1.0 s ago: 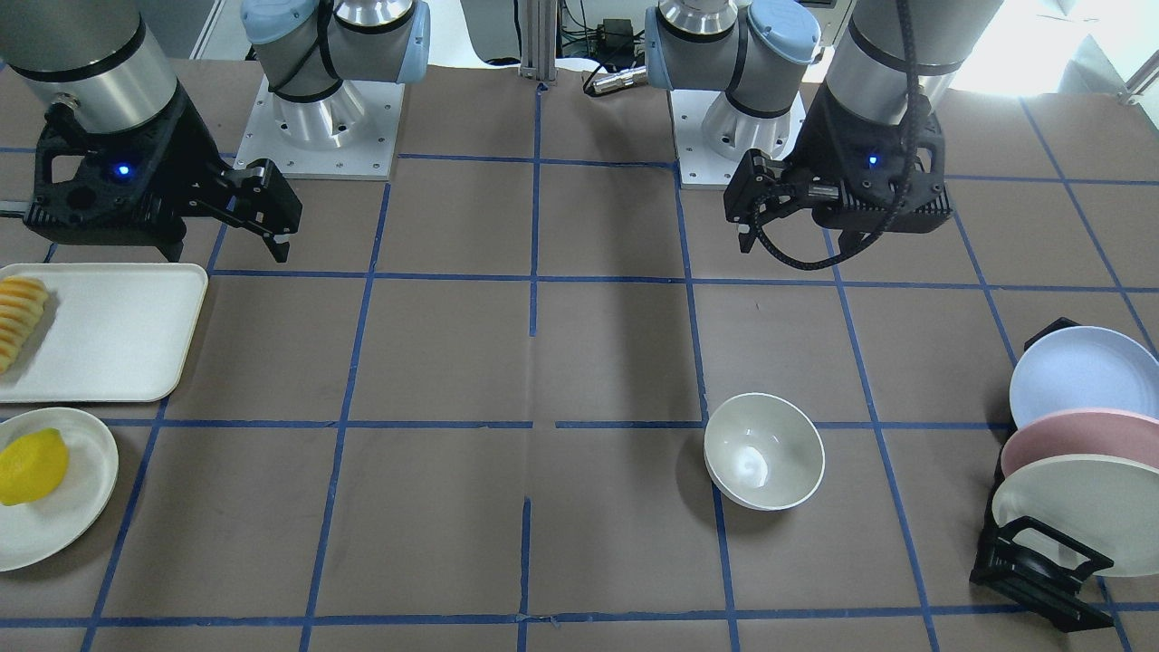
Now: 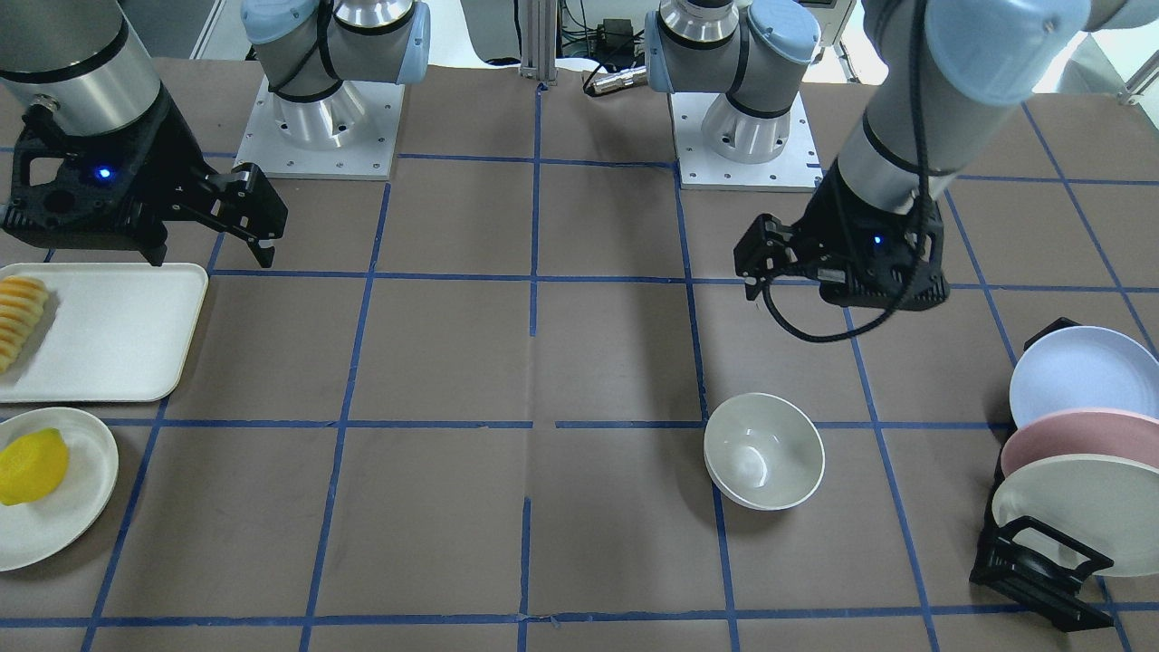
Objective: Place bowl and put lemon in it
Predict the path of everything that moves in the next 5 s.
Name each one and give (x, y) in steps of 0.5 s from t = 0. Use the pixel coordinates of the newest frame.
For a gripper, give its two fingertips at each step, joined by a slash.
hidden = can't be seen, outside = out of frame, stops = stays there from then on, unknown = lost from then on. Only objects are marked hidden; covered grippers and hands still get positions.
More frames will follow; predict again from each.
white bowl: (764, 451) (764, 451) (764, 451) (764, 451) (758, 448) (716, 433) (642, 428) (569, 424) (540, 422) stops
yellow lemon: (29, 467) (29, 467) (29, 467) (29, 467) (29, 467) (28, 464) (19, 423) (9, 382) (71, 342) (210, 341) (377, 377)
robot's left gripper: (837, 299)/(753, 293) (879, 424)/(808, 416) (861, 461)/(798, 450) (843, 468)/(795, 461) (797, 462)/(797, 462) (757, 442)/(757, 442) (626, 427)/(626, 427) (591, 427)/(591, 427) (603, 430)/(578, 429) (721, 380)/(646, 375) (823, 296)/(737, 285)
robot's right gripper: (268, 261)/(169, 260) (162, 282)/(64, 273) (49, 360)/outside (50, 430)/outside (66, 469)/outside (67, 461)/outside (57, 458)/(7, 460) (34, 398)/outside (100, 321)/(38, 325) (270, 319)/(211, 320) (456, 370)/(404, 367)

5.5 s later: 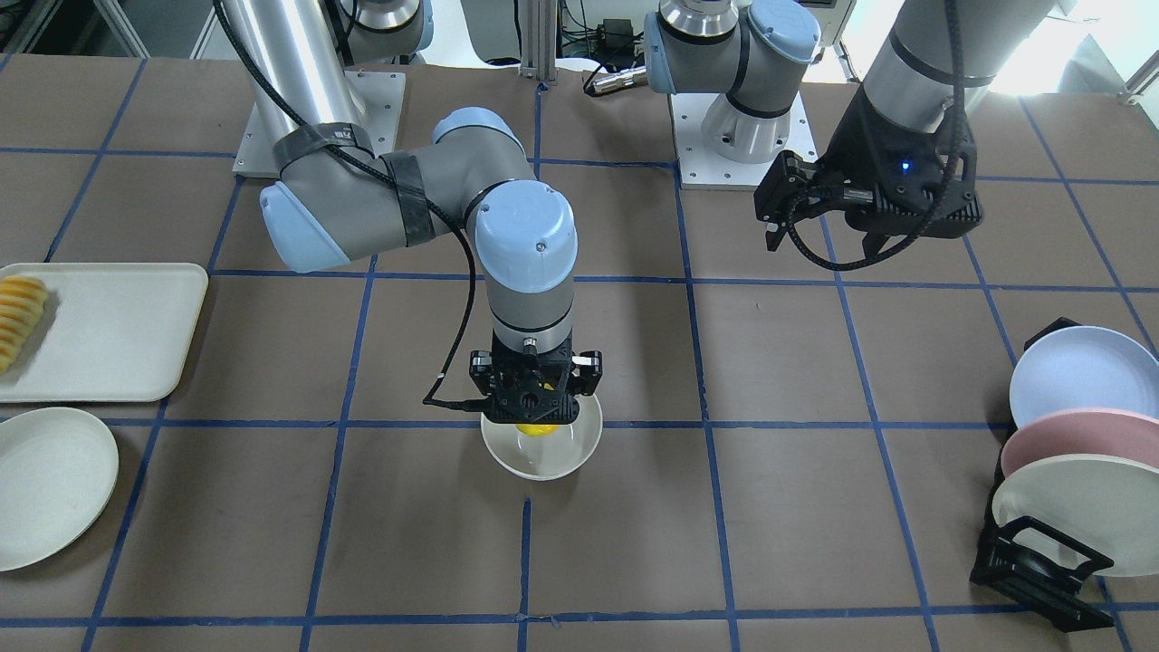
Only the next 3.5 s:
robot's right gripper: (560, 399)/(514, 398) (569, 413)/(524, 414) (569, 418)/(522, 419) (576, 411)/(507, 411) (506, 354)/(424, 350) (406, 245)/(316, 237) (399, 223)/(307, 223) (396, 219)/(303, 219)

